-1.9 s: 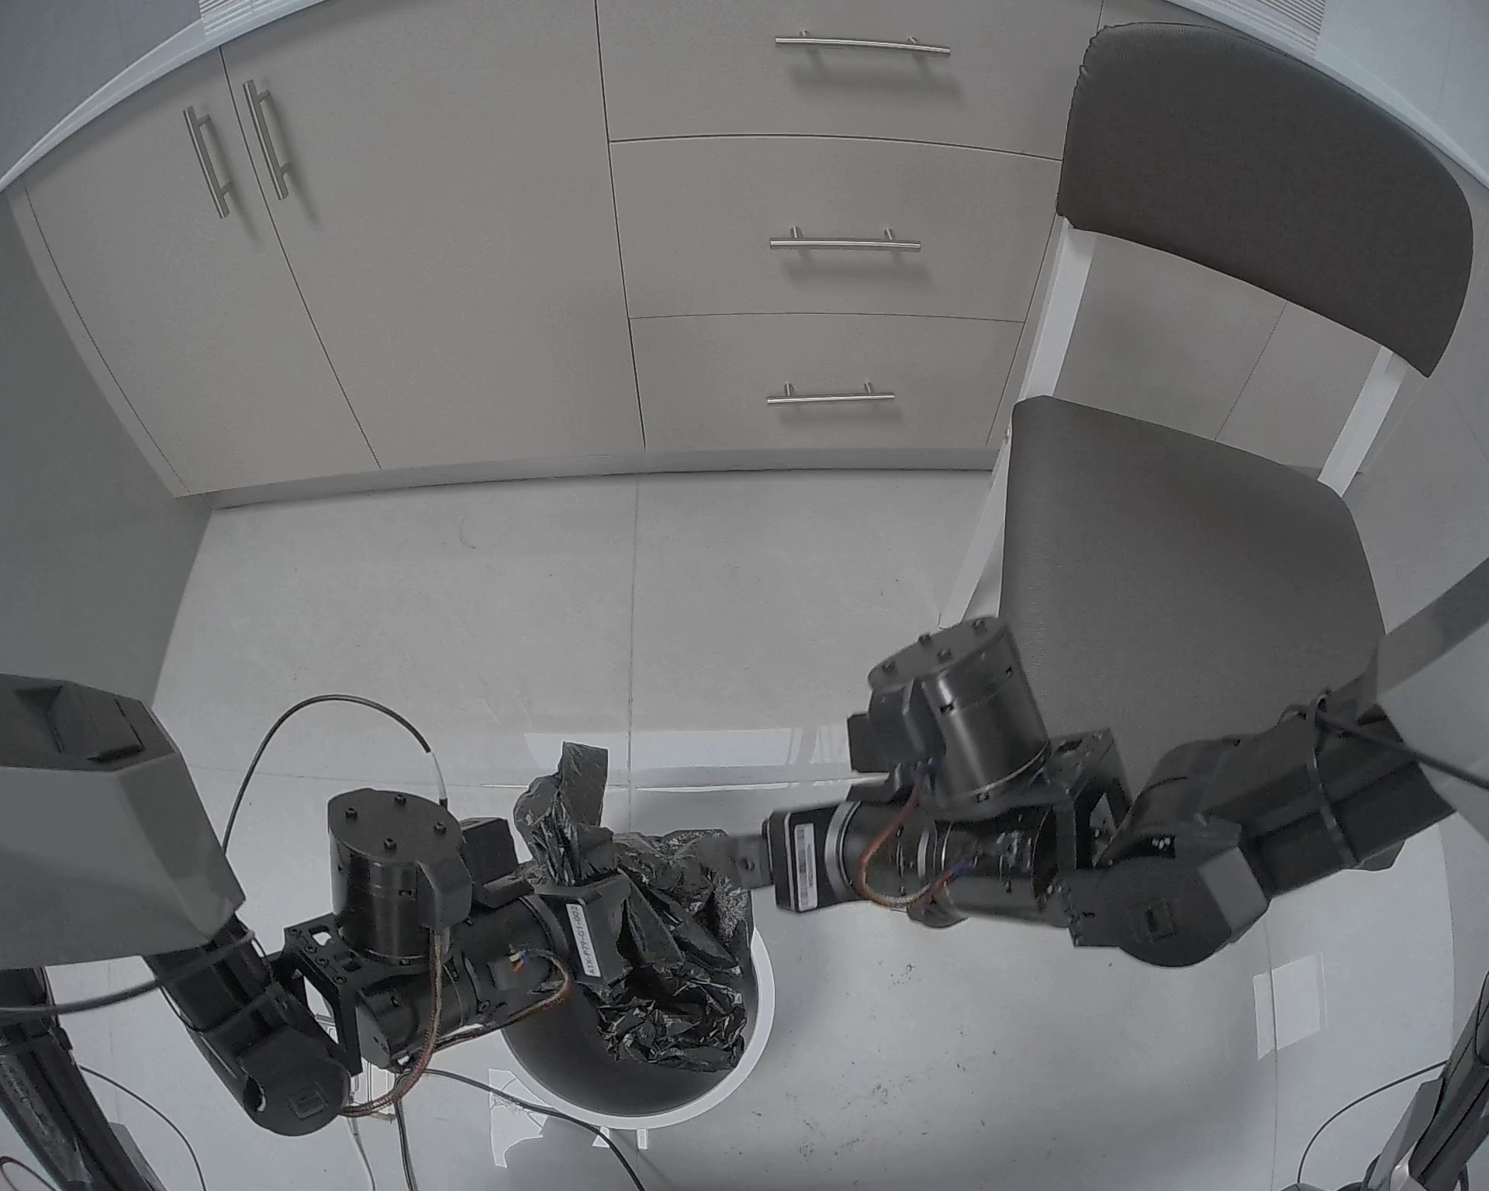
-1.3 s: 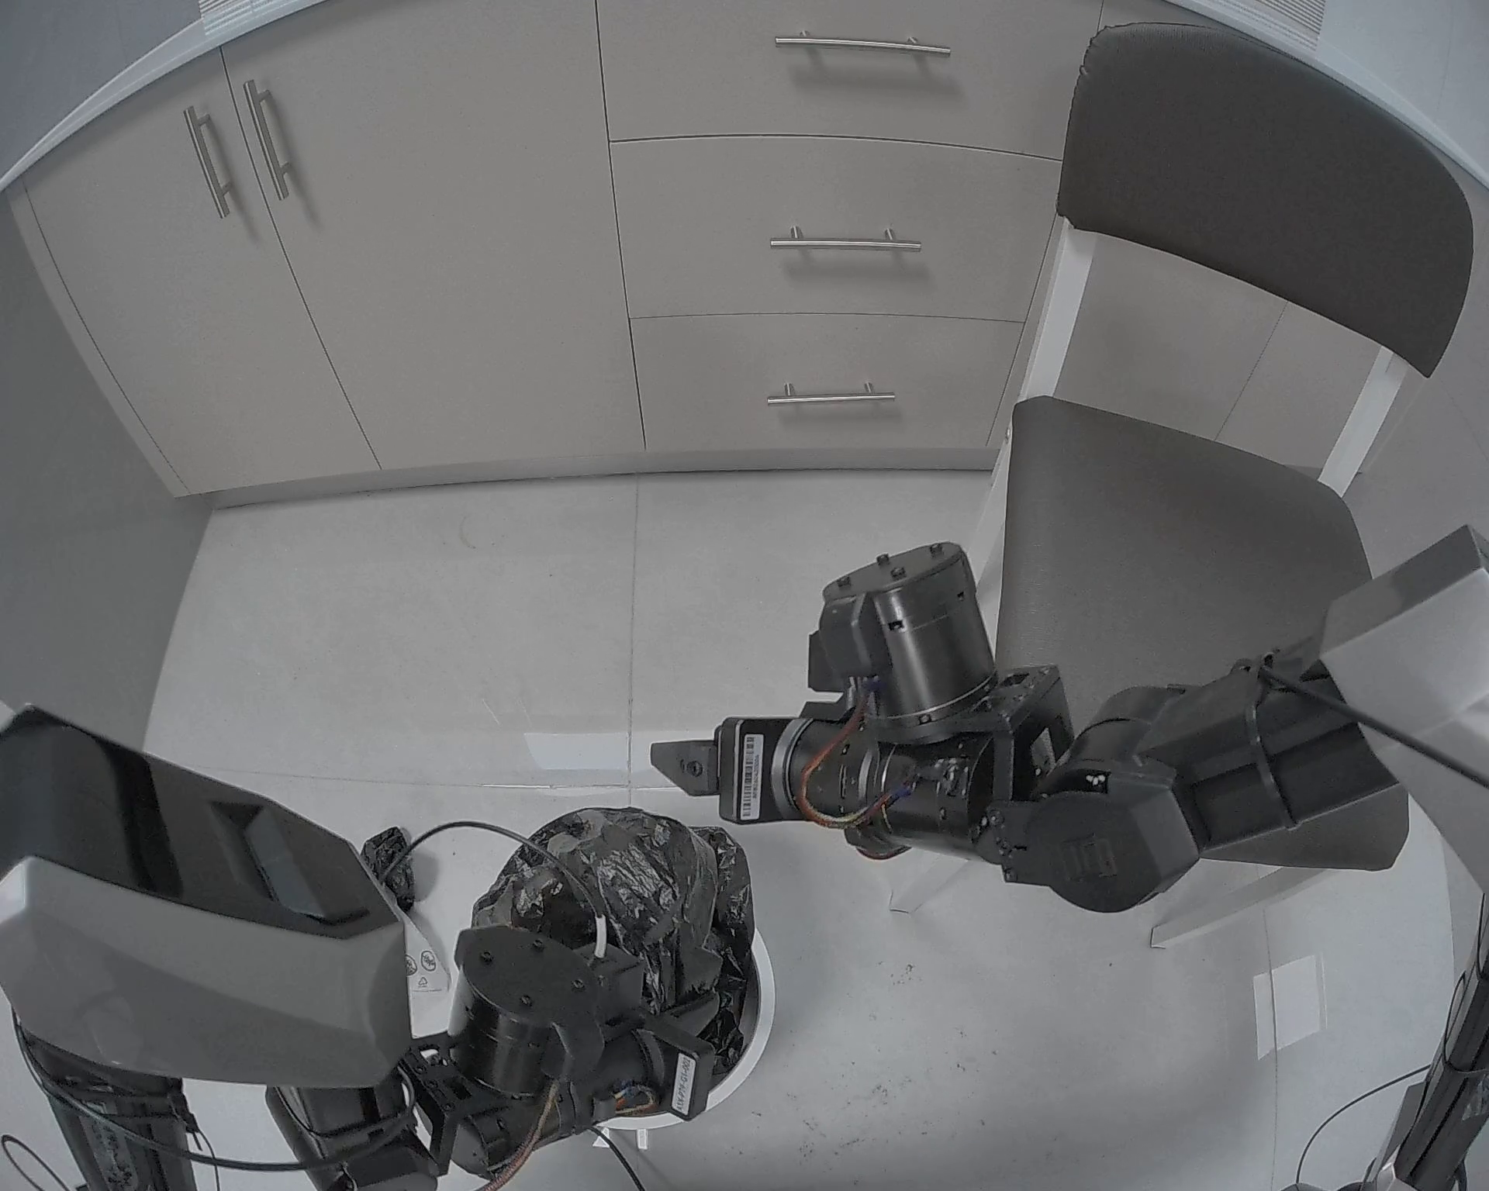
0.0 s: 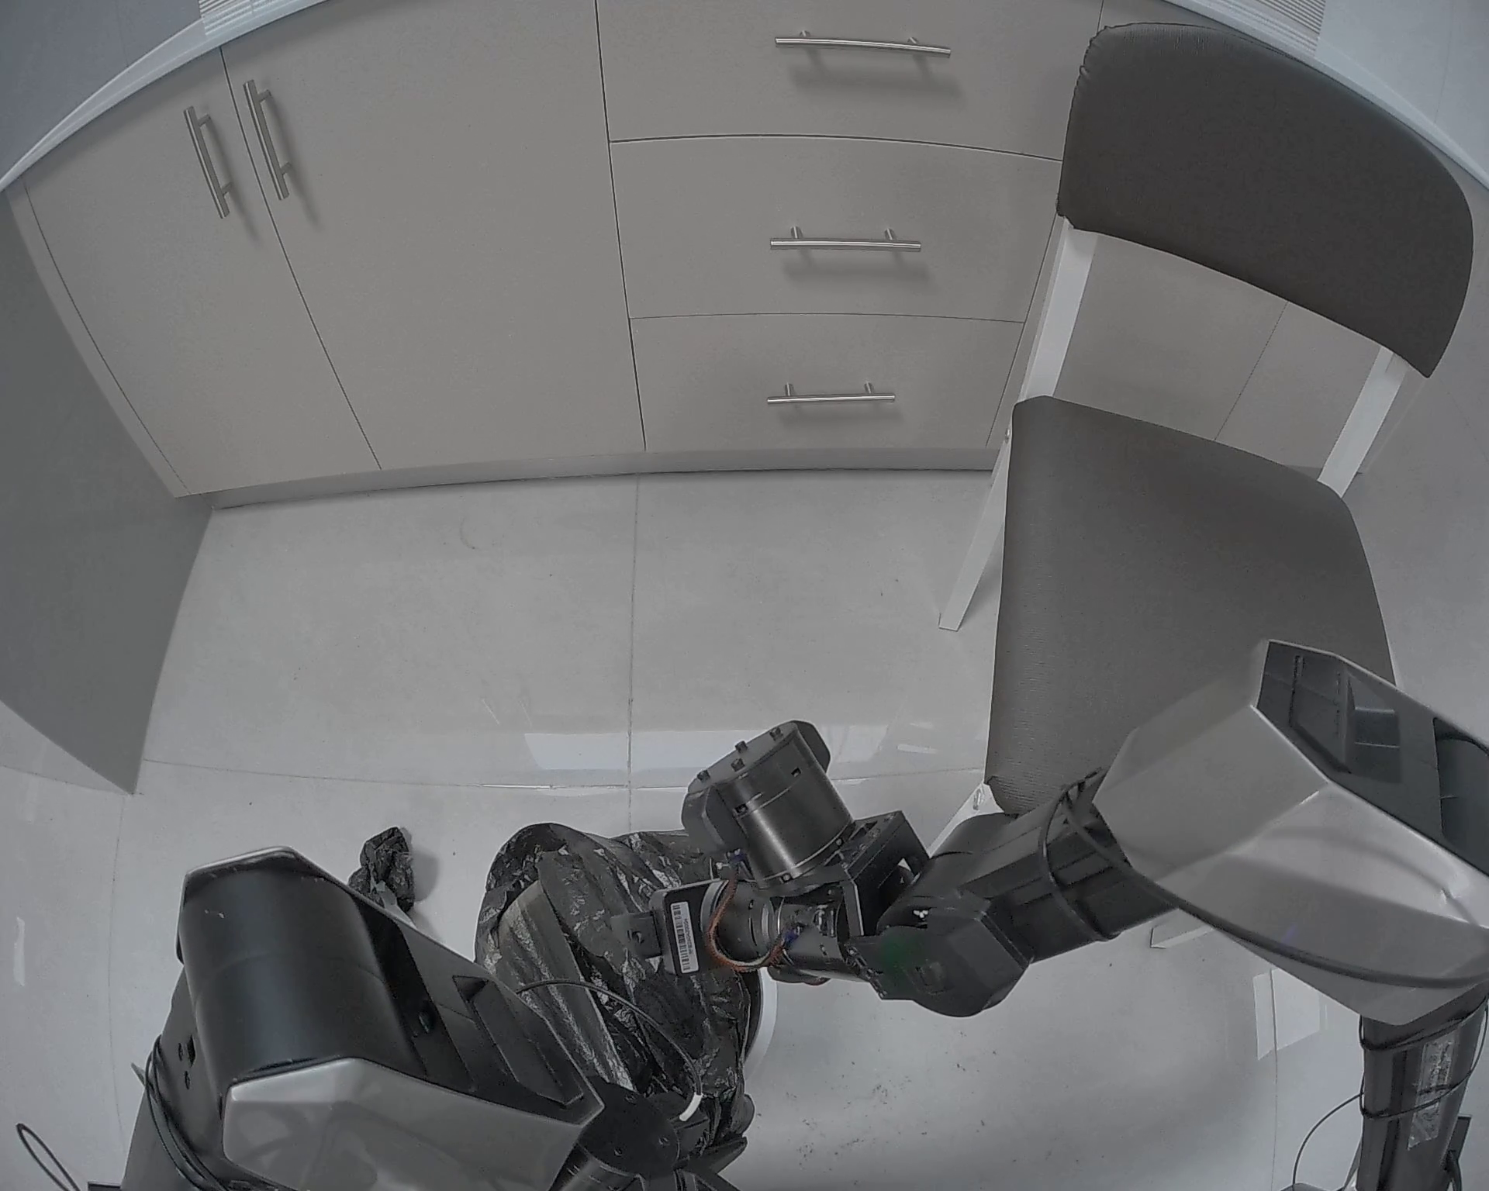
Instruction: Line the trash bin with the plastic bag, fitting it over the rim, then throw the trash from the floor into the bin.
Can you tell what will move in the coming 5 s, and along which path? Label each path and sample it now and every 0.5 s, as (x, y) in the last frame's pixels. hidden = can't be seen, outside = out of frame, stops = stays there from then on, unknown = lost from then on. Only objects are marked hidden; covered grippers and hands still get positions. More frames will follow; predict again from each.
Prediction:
black plastic bag: (619, 972) (617, 972) (617, 975) (617, 976) (625, 982) (643, 984) stops
round white-rimmed trash bin: (633, 991) (633, 991) (633, 991) (628, 991) (633, 991) (649, 990) (661, 989) stops
robot's left gripper: (722, 1151) (722, 1153) (729, 1146) (733, 1139) (733, 1151) outside outside outside outside outside outside
robot's right gripper: (698, 907) (698, 926) (662, 889) (693, 909) (734, 900) (773, 856) (783, 833) (785, 834) (784, 840) (795, 832) (801, 829)

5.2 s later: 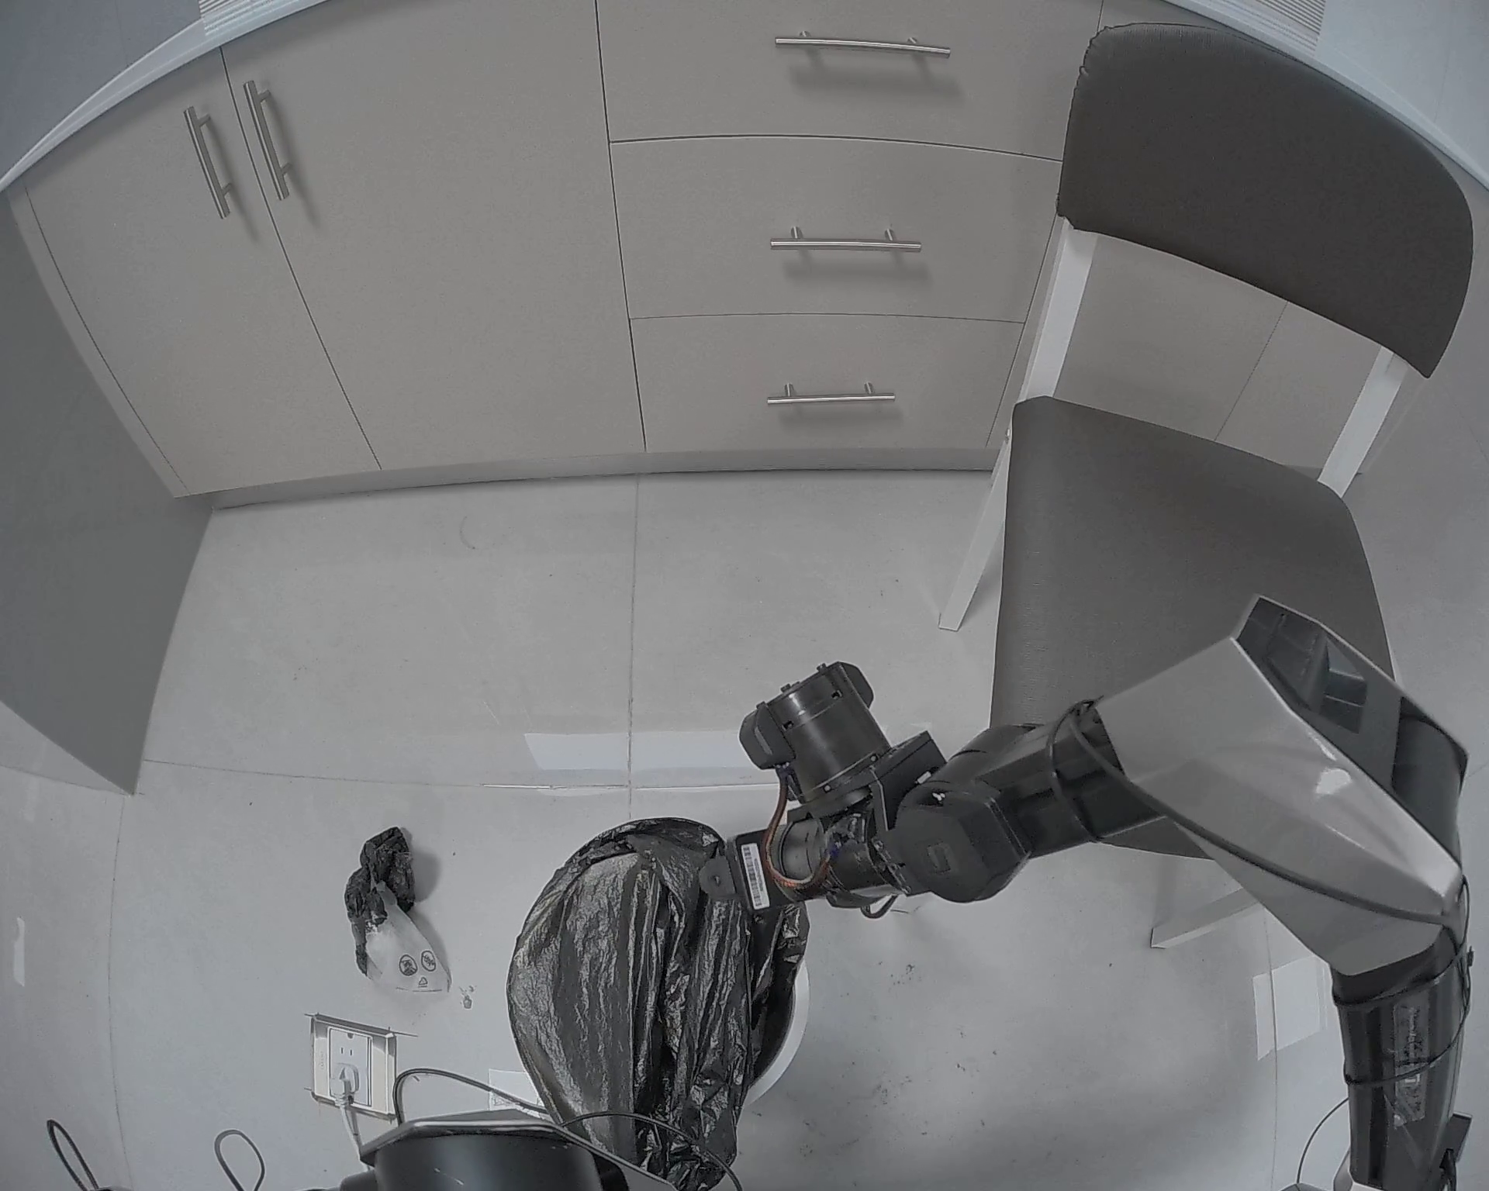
black plastic bag: (649, 986) (644, 993) (647, 993) (651, 995) (663, 1004) (670, 1007) (660, 1009) (649, 1010) (640, 1003) (630, 997) (630, 992)
round white-rimmed trash bin: (665, 989) (665, 989) (665, 989) (665, 989) (666, 990) (668, 996) (659, 997) (649, 998) (641, 995) stops
robot's left gripper: outside outside outside outside outside outside outside outside (745, 1153) (723, 1109) (717, 1098)
robot's right gripper: (776, 860) (776, 940) (761, 946) (818, 929) (861, 917) (880, 918) (859, 929) (843, 926) (823, 898) (787, 881) (783, 835)

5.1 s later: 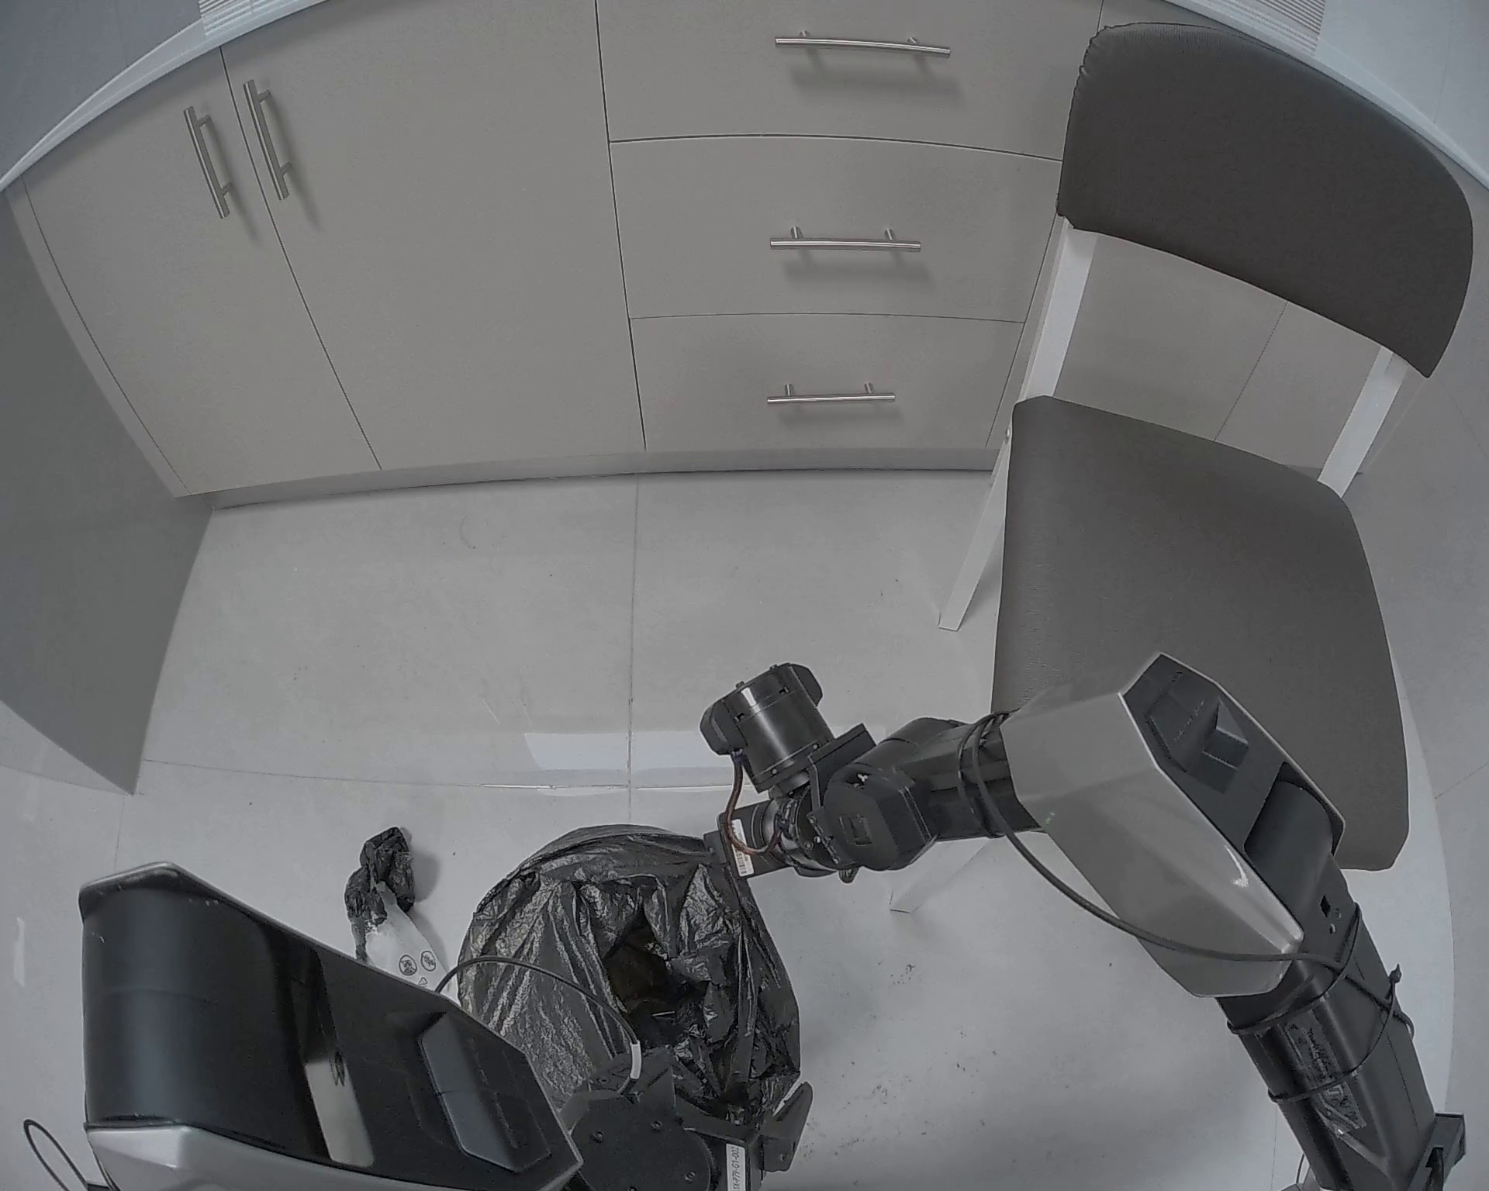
black plastic bag: (630, 991) (628, 991) (626, 991) (628, 993) (628, 991) (624, 972) (611, 967) stops
robot's left gripper: (717, 1096) (710, 1062) (661, 1015) (610, 967) (596, 947) stops
robot's right gripper: (777, 827) (714, 821) (649, 833) (641, 882) (662, 854) (720, 849) (700, 799) (686, 799) (682, 822) (725, 809) (743, 804)

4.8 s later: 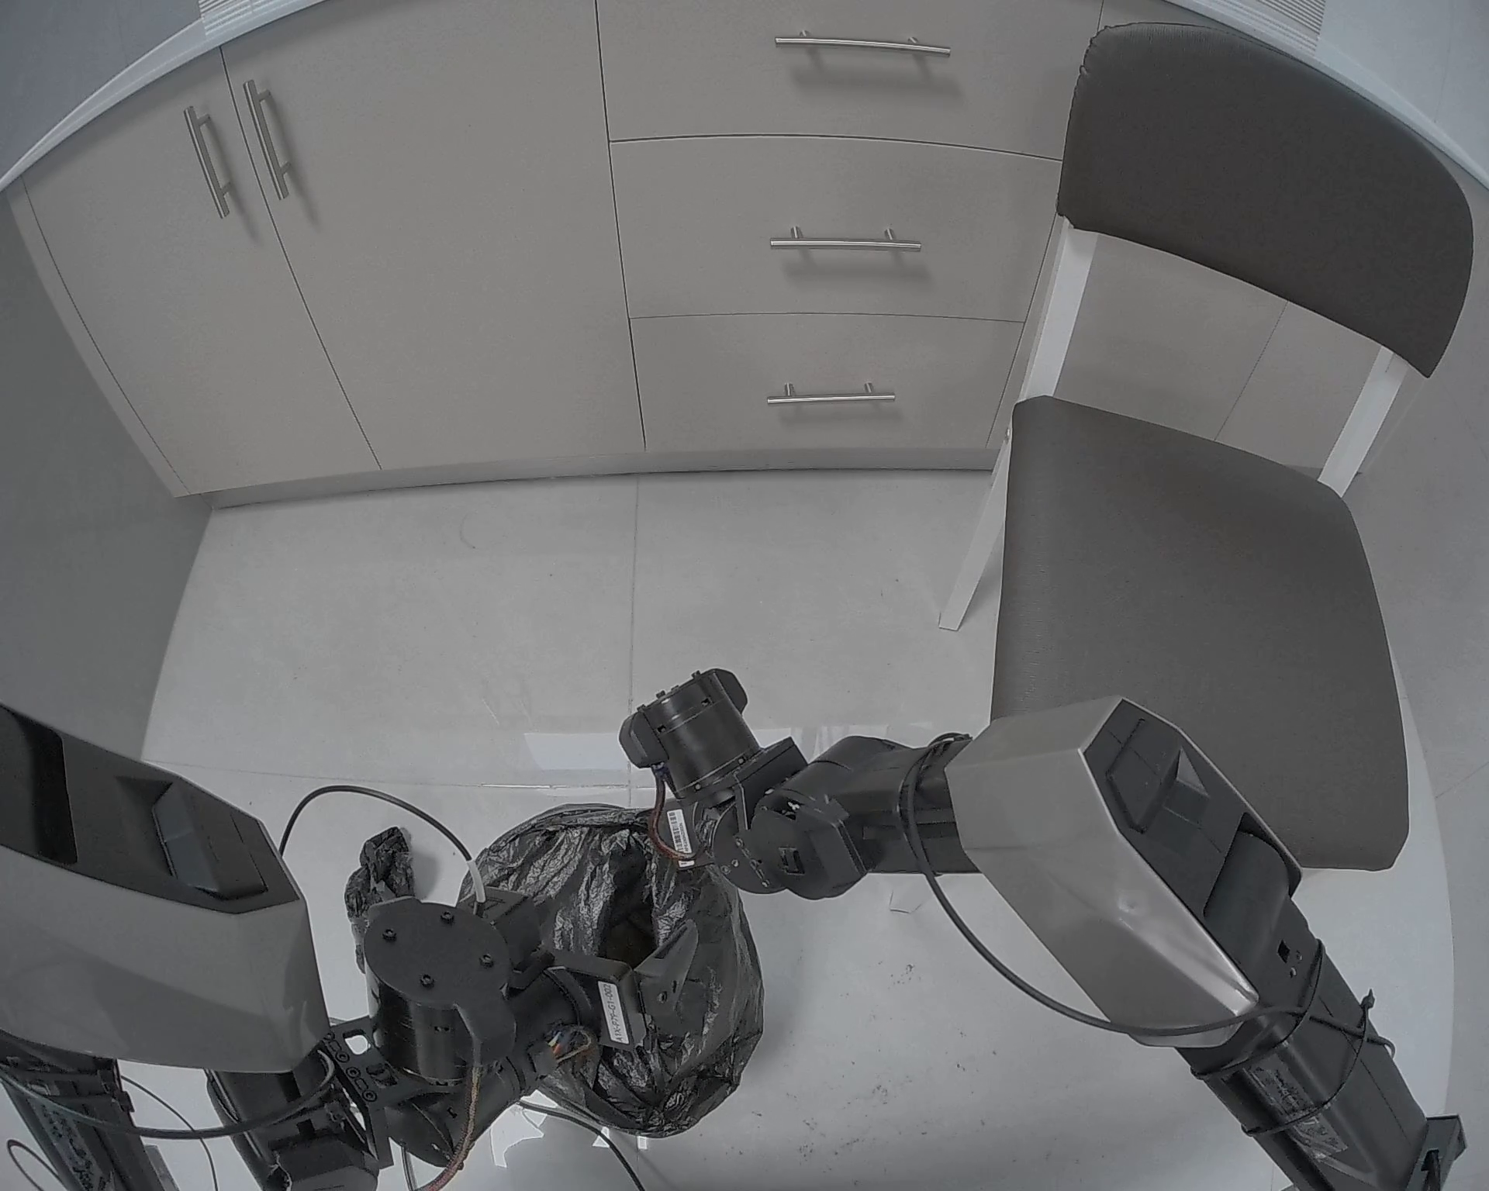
robot's left gripper: (602, 939) (602, 940) (602, 941) (594, 916) (490, 851) (480, 907) (462, 898) (437, 890) (450, 861) (464, 844) (527, 900)
robot's right gripper: (731, 806) (760, 812) (764, 845) (757, 795) (729, 697) (738, 681) (736, 702) (737, 713) stops

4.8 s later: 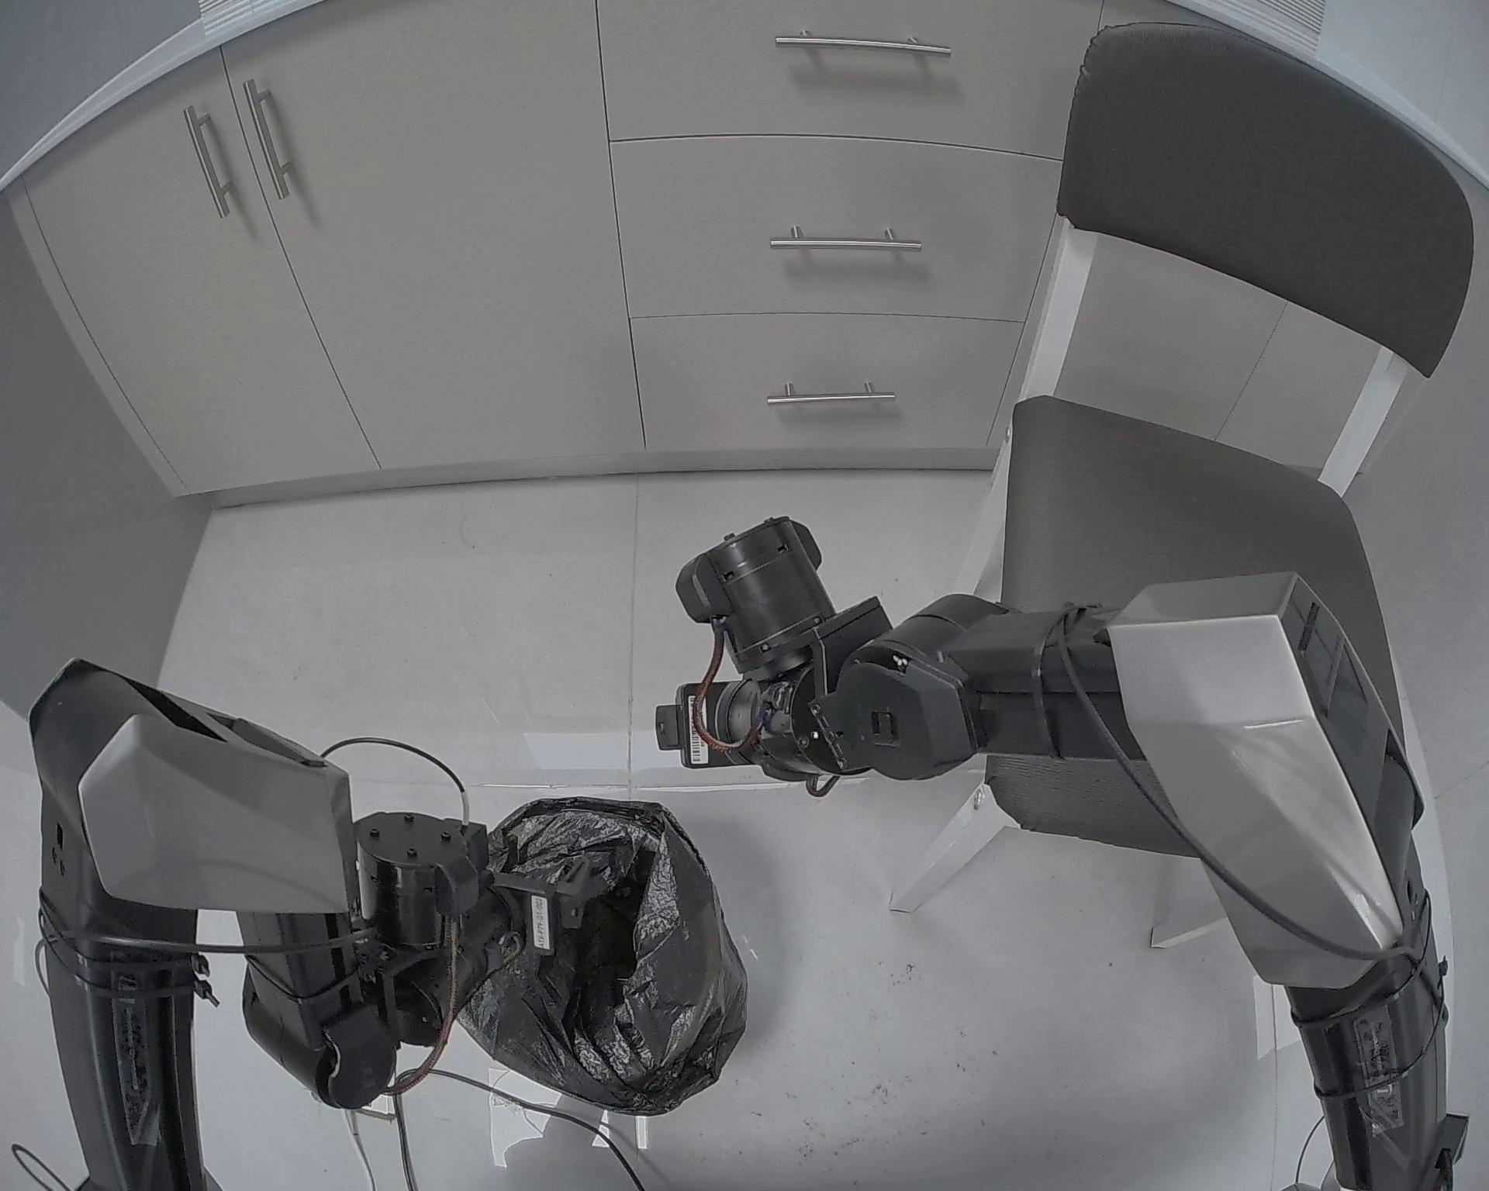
robot's left gripper: (513, 871) (501, 934) (458, 945) (433, 918) (439, 892) (442, 908) (452, 865) (394, 749) (328, 717) (317, 660) (346, 660)
robot's right gripper: (736, 721) (735, 724) (736, 727) (736, 733) (733, 735) (734, 732) (739, 715) (833, 582) (1077, 496) (1153, 469) (1159, 506)

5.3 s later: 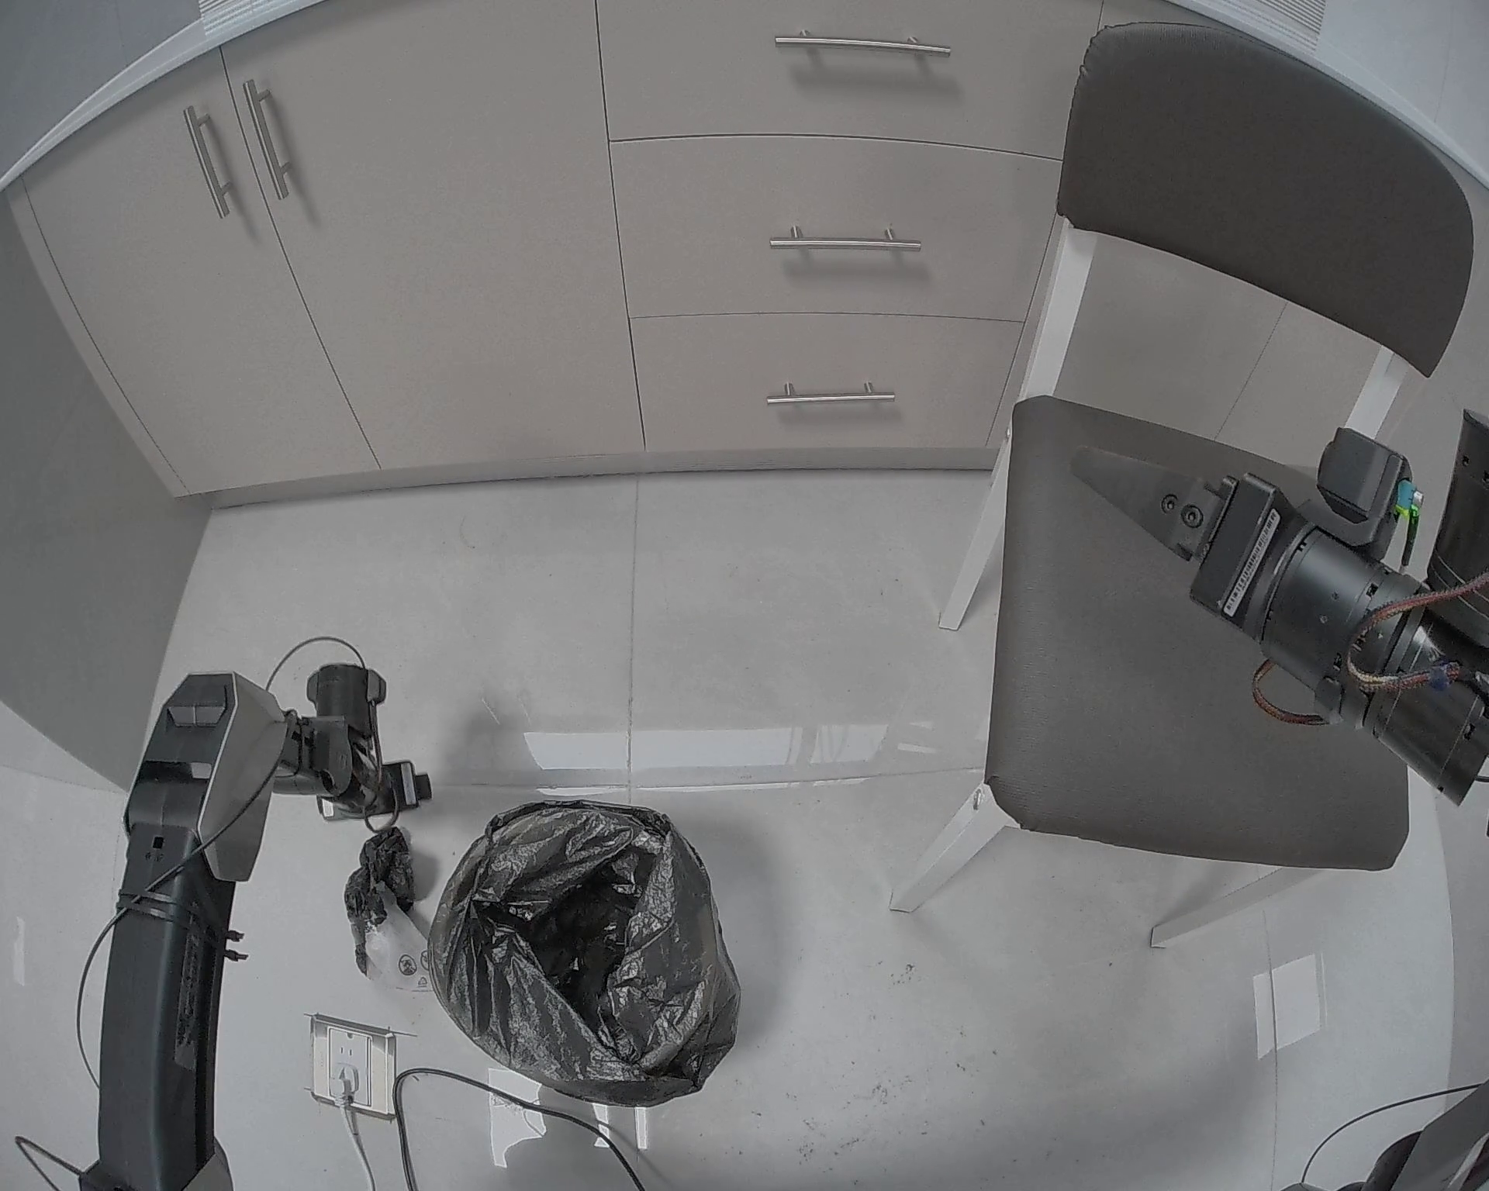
black plastic bag: (586, 951) (586, 951) (586, 951) (586, 951) (584, 949) (581, 935) (598, 916) stops
round white-rimmed trash bin: (586, 954) (586, 954) (586, 954) (586, 954) (584, 951) (581, 937) (598, 921) stops
crumpled black and white plastic trash: (395, 916) (400, 982) (407, 991) (412, 1008) (404, 967) (377, 874) (398, 853) (457, 860) (551, 894) (571, 897) (592, 900)
robot's left gripper: (378, 800) (398, 939) (391, 950) (390, 976) (374, 924) (348, 792) (354, 744) (413, 752) (506, 814) (532, 827) (557, 829)
robot's right gripper: (1161, 510) (1181, 493) (1185, 488) (1207, 461) (1230, 433) (1287, 389) (1324, 369) (1330, 370) (1339, 363) stops

